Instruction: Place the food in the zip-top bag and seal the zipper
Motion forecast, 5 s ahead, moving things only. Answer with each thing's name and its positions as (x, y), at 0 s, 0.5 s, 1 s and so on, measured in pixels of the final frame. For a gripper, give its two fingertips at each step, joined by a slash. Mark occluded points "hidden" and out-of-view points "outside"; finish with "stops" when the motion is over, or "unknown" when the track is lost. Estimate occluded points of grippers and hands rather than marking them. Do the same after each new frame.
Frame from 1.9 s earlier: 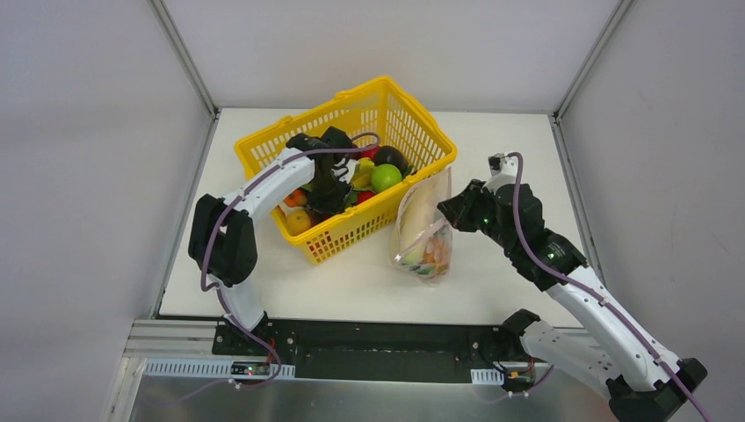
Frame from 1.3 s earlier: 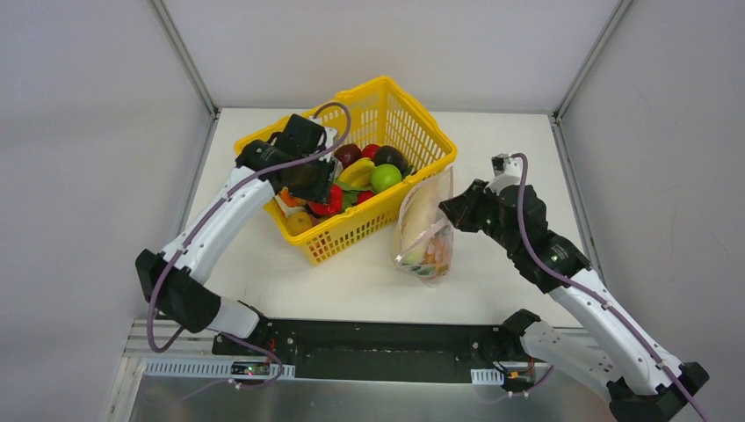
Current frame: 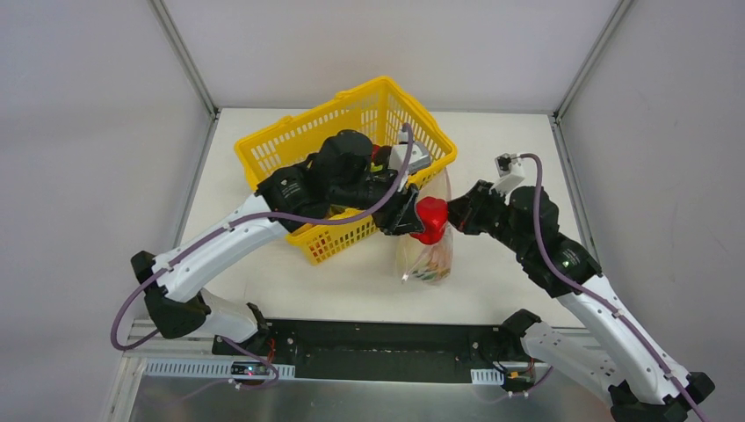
clear zip-top bag: (425, 231) (428, 232) (433, 231) (448, 229) (447, 228) (444, 228) (441, 228) (441, 228) (441, 228) (439, 228) (434, 228)
red bell pepper: (430, 220) (418, 229) (414, 238) (430, 236) (429, 235) (426, 235) (423, 235) (423, 237) (423, 237) (420, 237) (414, 234)
round yellow fruit: hidden hidden hidden (299, 223) (299, 223) (299, 223) (299, 223) (298, 221) (292, 204) (324, 188) (380, 180)
robot's left gripper: (418, 213)/(425, 225) (407, 204)/(416, 215) (399, 191)/(421, 224) (330, 168)/(366, 188) (298, 184)/(334, 196) (290, 199)/(322, 213) (283, 209)/(310, 225) (290, 213)/(303, 221) (289, 190)/(304, 196) (319, 172)/(336, 176) (373, 163)/(386, 169)
robot's right gripper: (439, 205)/(440, 205) (445, 208)/(445, 208) (460, 200)/(461, 200) (476, 198)/(477, 198) (474, 197)/(474, 197) (469, 200)/(469, 200) (462, 202)/(463, 202) (463, 202)/(464, 202) (463, 202)/(463, 202) (460, 204)/(461, 204) (454, 205)/(454, 205)

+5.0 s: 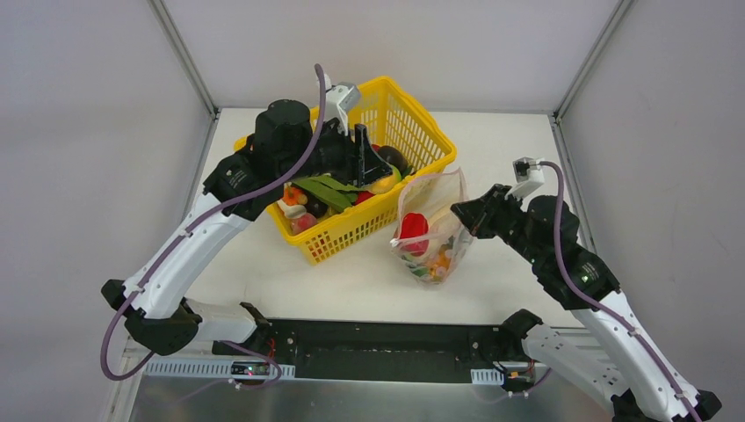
red bell pepper: (413, 234) (412, 237) (416, 241) (422, 245) stops
round yellow fruit: (385, 180) (415, 185) (434, 215) (446, 229) stops
robot's left gripper: (378, 162)/(391, 168) (415, 168)/(426, 174) (421, 183)/(444, 201) (383, 166)/(415, 188) (322, 168)/(358, 185) (304, 193)/(335, 208) (298, 214)/(326, 231) (296, 231)/(322, 247) (301, 244)/(317, 255) (305, 241)/(315, 248) (303, 214)/(315, 222)

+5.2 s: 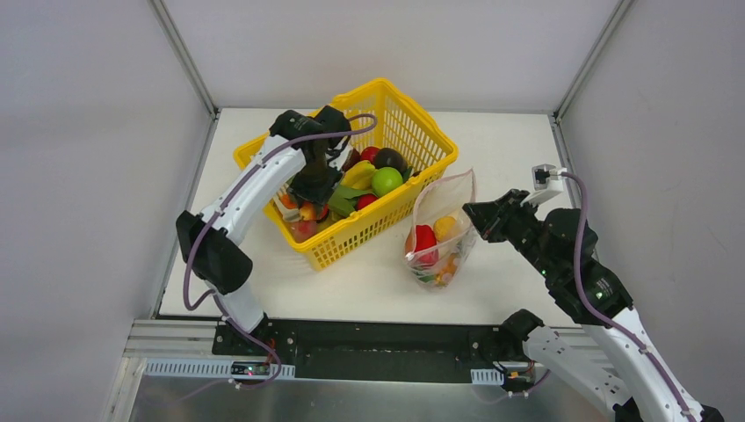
clear zip-top bag: (442, 231) (440, 231) (437, 231) (440, 231) (451, 232) (462, 229) (448, 223) (431, 224) stops
red bell pepper: (425, 246) (421, 244) (418, 242) (422, 245) (433, 252) (446, 252) (436, 242) (412, 238) (412, 238) (414, 239) (419, 241)
round yellow fruit: (447, 230) (443, 227) (440, 225) (445, 228) (457, 239) (469, 241) (458, 229) (439, 226) stops
red-orange pear: (313, 209) (358, 199) (409, 191) (441, 195) (451, 213) (461, 215) (456, 198) (438, 202) stops
robot's left gripper: (305, 207)/(318, 214) (323, 187)/(337, 192) (393, 177)/(403, 186) (432, 191)/(442, 201) (425, 181)/(450, 208) (373, 156)/(408, 176) (349, 162)/(385, 174) (362, 171)/(394, 181) (341, 171)/(376, 180) stops
robot's right gripper: (465, 204)/(466, 204) (462, 203)/(463, 203) (459, 203)/(460, 203) (460, 203)/(461, 203) (465, 203)/(466, 203) (502, 197)/(503, 197) (498, 197)/(499, 198) (468, 191)/(476, 193) (419, 165)/(444, 173) (423, 180)/(431, 181) (438, 184)/(438, 184)

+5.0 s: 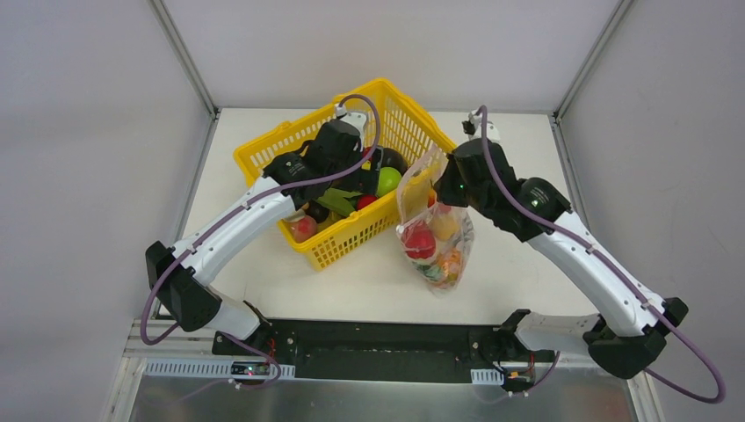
clear zip-top bag: (434, 224) (440, 226) (440, 226) (440, 226) (441, 226) (442, 226) (445, 226) (452, 224) (464, 223) stops
red bell pepper: (418, 240) (431, 247) (431, 247) (431, 247) (431, 247) (431, 247) (434, 247) (440, 246) (453, 245) stops
round yellow fruit: (443, 227) (453, 234) (453, 234) (453, 234) (453, 234) (453, 234) (456, 236) (464, 237) (478, 237) stops
red-orange pear: (439, 204) (439, 206) (440, 206) (440, 206) (441, 206) (442, 208) (447, 207) (455, 204) (467, 201) stops
green apple: (388, 182) (388, 182) (385, 183) (382, 175) (404, 174) (434, 195) (437, 206) (446, 213) (459, 213) stops
robot's left gripper: (341, 172)/(377, 181) (368, 165)/(401, 172) (378, 179)/(397, 183) (359, 156)/(383, 160) (387, 161)/(406, 170) (426, 184)/(439, 199) (423, 186)/(443, 208) (407, 174)/(431, 201) (364, 150)/(397, 168) (374, 142)/(403, 157) (378, 142)/(404, 159)
robot's right gripper: (438, 185)/(438, 185) (452, 193)/(452, 193) (453, 193)/(453, 193) (453, 194)/(453, 194) (454, 193)/(454, 193) (456, 193)/(456, 193) (461, 193)/(461, 193) (477, 191)/(477, 191) stops

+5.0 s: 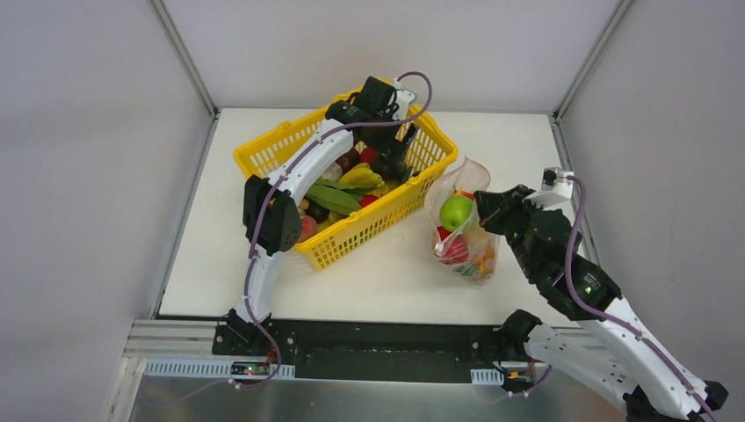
clear zip-top bag: (461, 222) (461, 222) (461, 222) (459, 223) (457, 225) (456, 225) (451, 228) (442, 235) (441, 245) (444, 254) (441, 238)
red bell pepper: (451, 246) (451, 247) (452, 248) (451, 249) (449, 250) (448, 251) (439, 253) (427, 256) (424, 265) (419, 266) (426, 258)
round yellow fruit: (476, 237) (476, 237) (476, 238) (474, 238) (471, 239) (470, 239) (465, 239) (455, 243) (452, 251) (451, 256) (454, 245)
red-orange pear: (463, 200) (463, 201) (463, 201) (460, 202) (455, 204) (454, 205) (446, 210) hidden hidden hidden (434, 215)
green apple: (456, 213) (456, 215) (456, 216) (454, 217) (449, 218) (448, 218) (439, 220) (430, 224) (425, 232) (427, 234) (428, 227)
purple eggplant: (391, 168) (388, 160) (385, 152) (385, 150) (386, 151) (406, 182) (429, 190) (429, 192) (421, 198) (419, 203) (404, 216)
robot's left gripper: (378, 142)/(404, 158) (378, 155)/(397, 166) (376, 154)/(396, 163) (370, 133)/(392, 142) (365, 140)/(387, 149) (392, 172)/(410, 189) (421, 174)/(440, 192) (421, 182)/(442, 199) (415, 184)/(436, 201) (413, 192)/(439, 213) (407, 191)/(435, 215)
robot's right gripper: (478, 191)/(478, 191) (476, 192)/(476, 192) (479, 194)/(479, 194) (477, 195)/(477, 195) (471, 195)/(471, 195) (467, 193)/(467, 193) (457, 197)/(457, 197) (450, 196)/(450, 196) (437, 202)/(437, 202) (443, 203)/(443, 203) (448, 199)/(448, 199)

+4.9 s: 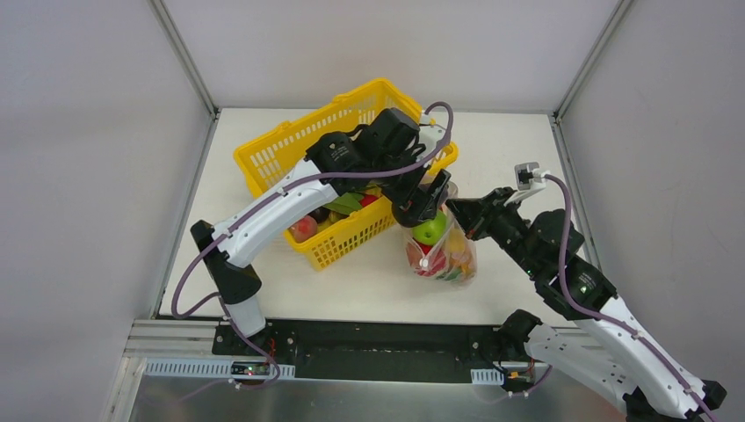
clear zip-top bag: (441, 238) (441, 239) (435, 235) (431, 233) (430, 234) (428, 235) (426, 236) (421, 240) (418, 245) stops
red bell pepper: (426, 258) (426, 259) (420, 256) (417, 254) (417, 255) (416, 256) (415, 258) (414, 264) (413, 270) stops
round yellow fruit: (454, 245) (454, 245) (448, 242) (445, 240) (444, 240) (443, 240) (440, 240) (434, 242) (427, 244) stops
red-orange pear: (434, 216) (433, 213) (427, 210) (423, 208) (422, 208) (420, 209) (416, 211) (407, 216) (398, 222) stops
green apple: (428, 227) (427, 227) (421, 224) (416, 222) (415, 222) (413, 223) (410, 225) (402, 231) (395, 238) stops
purple eggplant: (413, 209) (375, 236) (302, 262) (247, 280) (233, 286) hidden (184, 242) hidden hidden hidden (209, 200)
robot's left gripper: (408, 192)/(436, 216) (409, 200)/(425, 214) (381, 204)/(409, 228) (305, 214)/(342, 228) (222, 210)/(263, 195) (195, 261)/(221, 227) (203, 265)/(218, 230) (199, 237)/(204, 206) (200, 232)/(201, 203) (200, 213)/(200, 197) (213, 209)/(218, 193)
robot's right gripper: (448, 199)/(448, 199) (447, 199)/(447, 199) (446, 195)/(446, 195) (445, 199)/(445, 199) (445, 200)/(445, 200) (444, 202)/(444, 202) (441, 201)/(441, 201) (428, 202)/(428, 202) (418, 210)/(418, 210) stops

